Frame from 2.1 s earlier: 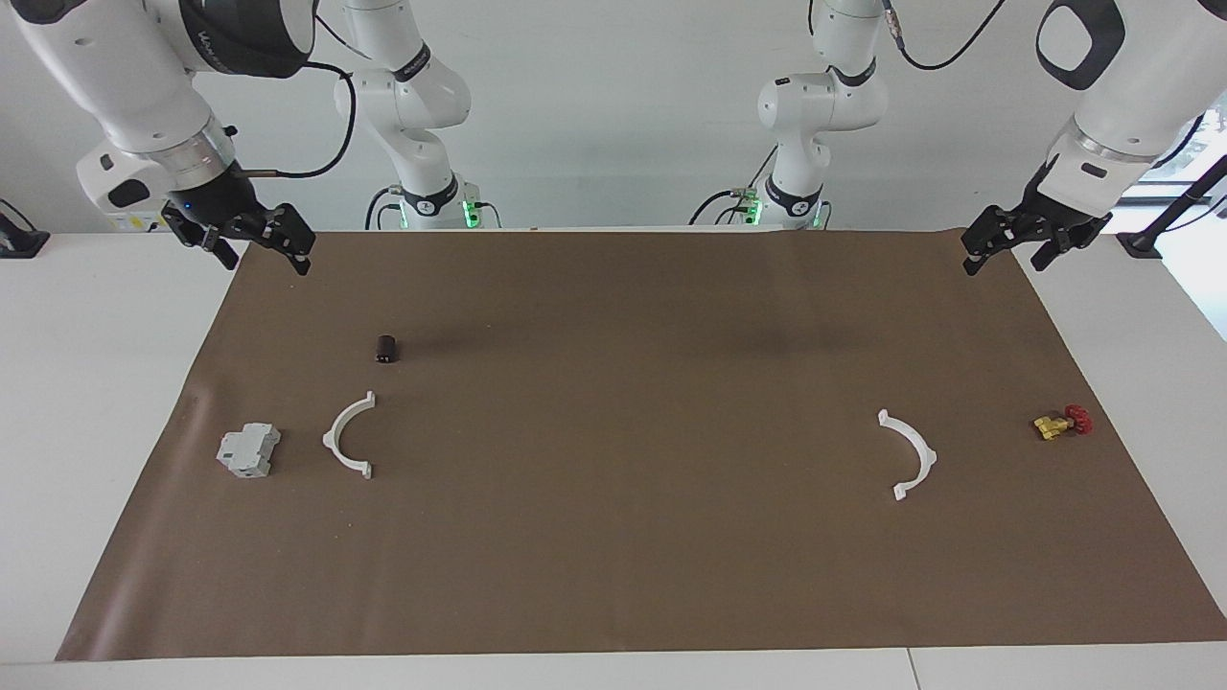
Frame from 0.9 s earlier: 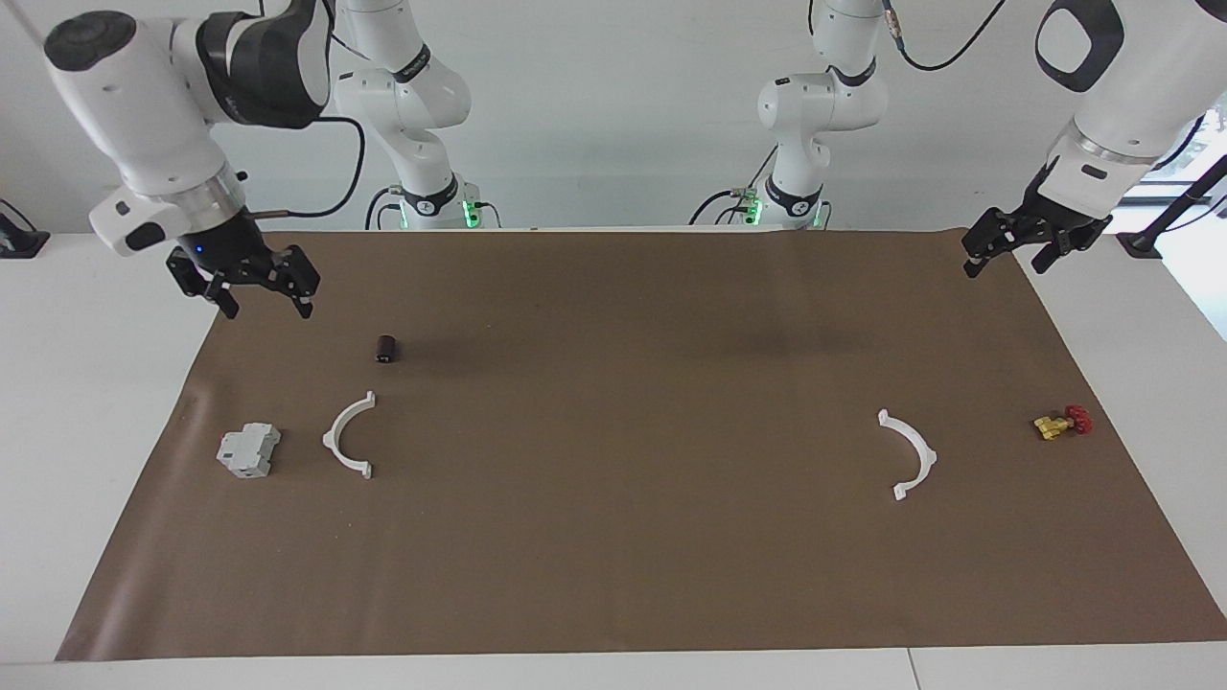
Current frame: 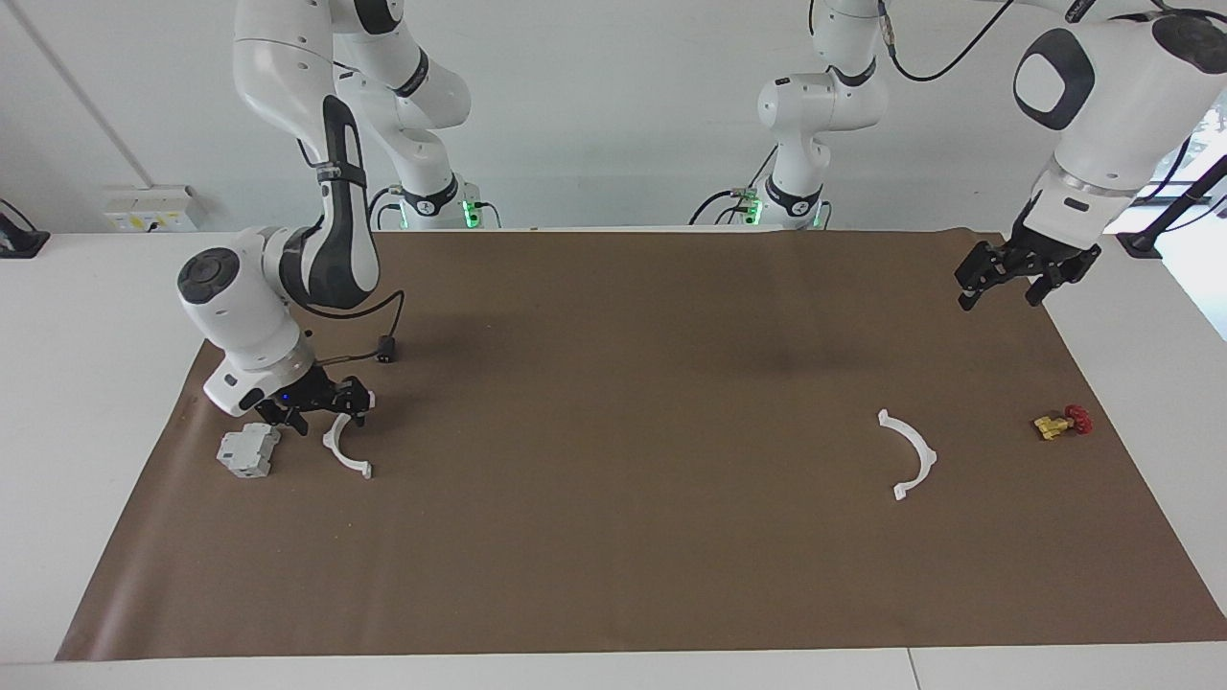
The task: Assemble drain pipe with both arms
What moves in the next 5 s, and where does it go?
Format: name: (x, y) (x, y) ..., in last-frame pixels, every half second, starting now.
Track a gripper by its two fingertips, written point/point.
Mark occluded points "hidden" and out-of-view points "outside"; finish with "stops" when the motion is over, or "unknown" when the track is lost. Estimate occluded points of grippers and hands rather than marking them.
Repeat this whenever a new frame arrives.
white half-ring pipe clamp: (347, 435) (347, 435) (347, 435) (347, 435) (347, 435) (359, 429) (467, 417) (619, 410) (633, 418) stops
white half-ring pipe clamp: (911, 454) (911, 454) (911, 454) (911, 454) (911, 454) (918, 449) (913, 425) (893, 422) (842, 422) (810, 424) (800, 435)
robot's left gripper: (970, 306)/(1032, 301) (944, 380)/(1003, 375) (927, 433)/(982, 429) (909, 453)/(958, 452) (921, 458)/(941, 458) (935, 452)/(947, 451) (928, 428)/(941, 428) (908, 426)/(921, 425) (856, 426)/(868, 425) (822, 428)/(834, 427) (813, 437)/(825, 436)
robot's right gripper: (305, 432)/(358, 424) (306, 451)/(351, 440) (312, 452)/(349, 442) (314, 451)/(349, 441) (322, 449)/(345, 443) (333, 445)/(345, 441) (448, 430)/(461, 427) (596, 421)/(608, 420) (610, 429)/(621, 428) (620, 431)/(632, 429) (605, 435)/(637, 431)

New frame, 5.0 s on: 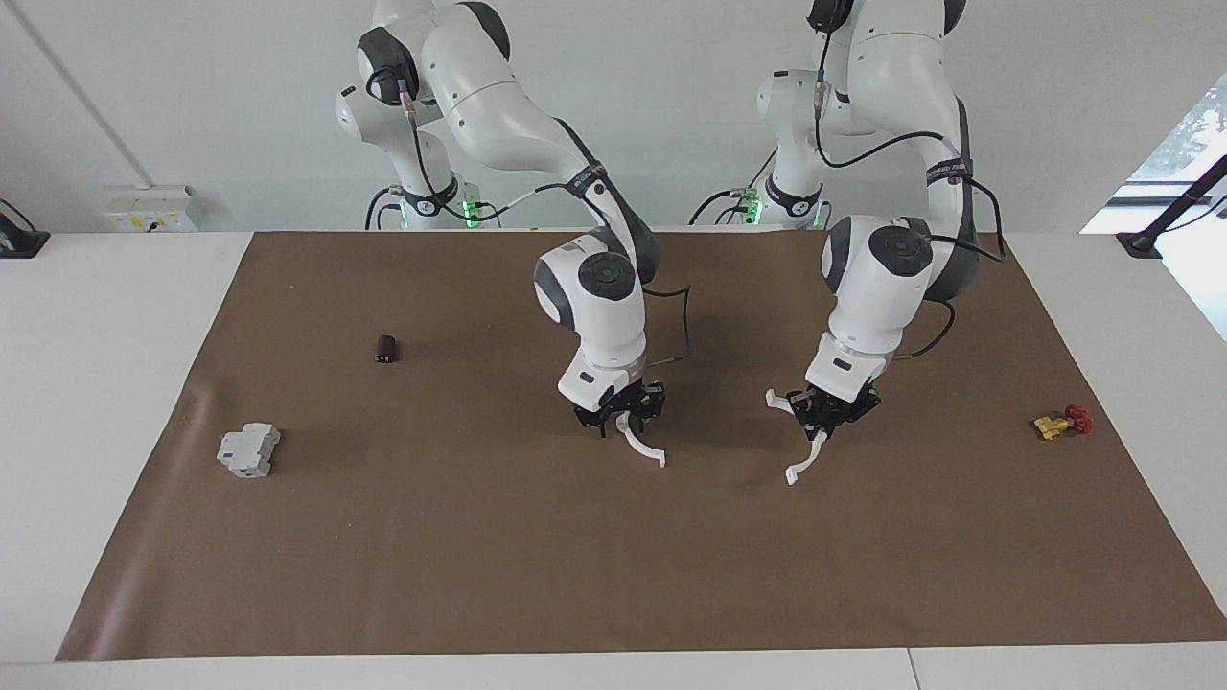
white half-ring pipe clamp: (800, 435) (758, 446) (717, 438) (697, 431) (686, 426) stops
robot's left gripper: (813, 437)/(825, 436) (770, 447)/(782, 446) (716, 442)/(728, 440) (709, 433)/(721, 432) (699, 427)/(711, 426) (693, 426)/(704, 425) (691, 427)/(703, 426) (677, 427)/(718, 424) (746, 423)/(800, 412) (842, 395)/(899, 384) (894, 334)/(953, 328)
robot's right gripper: (605, 435)/(638, 431) (491, 422)/(543, 421) (325, 369)/(383, 367) (252, 296)/(313, 294) (269, 289)/(334, 286) (276, 290)/(341, 285) (276, 293)/(341, 289) (263, 291)/(329, 287) (244, 284)/(311, 282) (239, 278)/(308, 276) (239, 265)/(310, 262)

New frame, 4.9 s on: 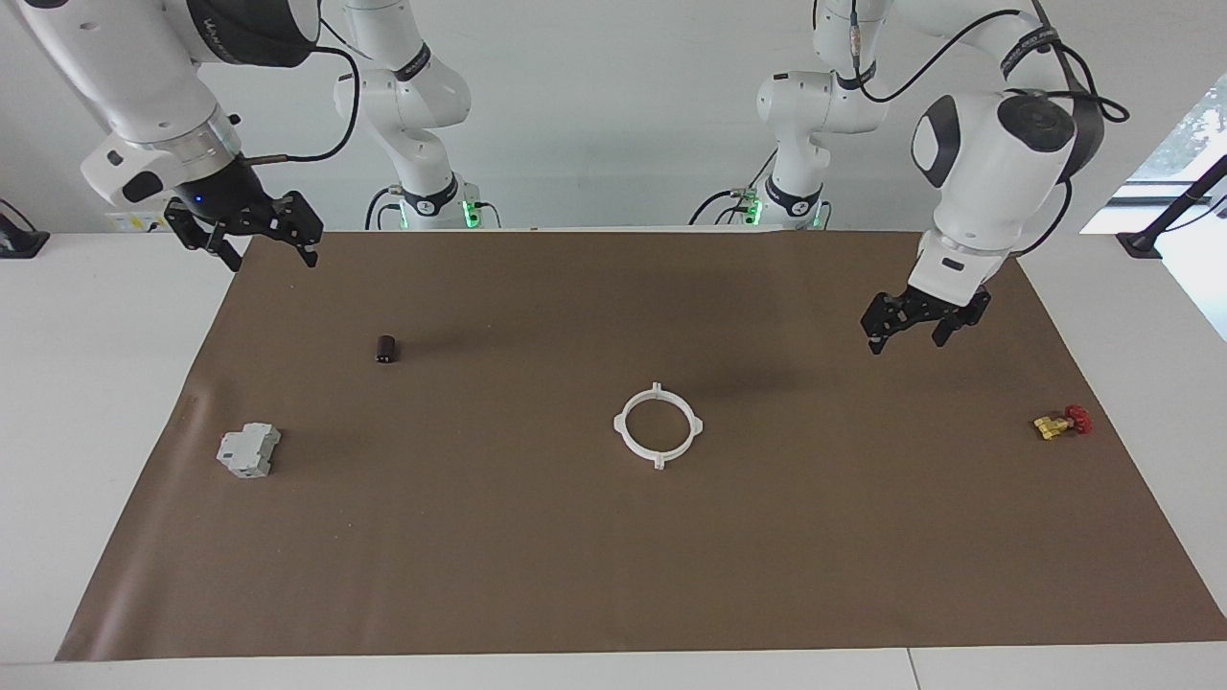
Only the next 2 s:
robot's left gripper: (879, 350)/(937, 342) (942, 303)/(1003, 298) (968, 276)/(1029, 270) (982, 274)/(1042, 269) (979, 274)/(1039, 269)

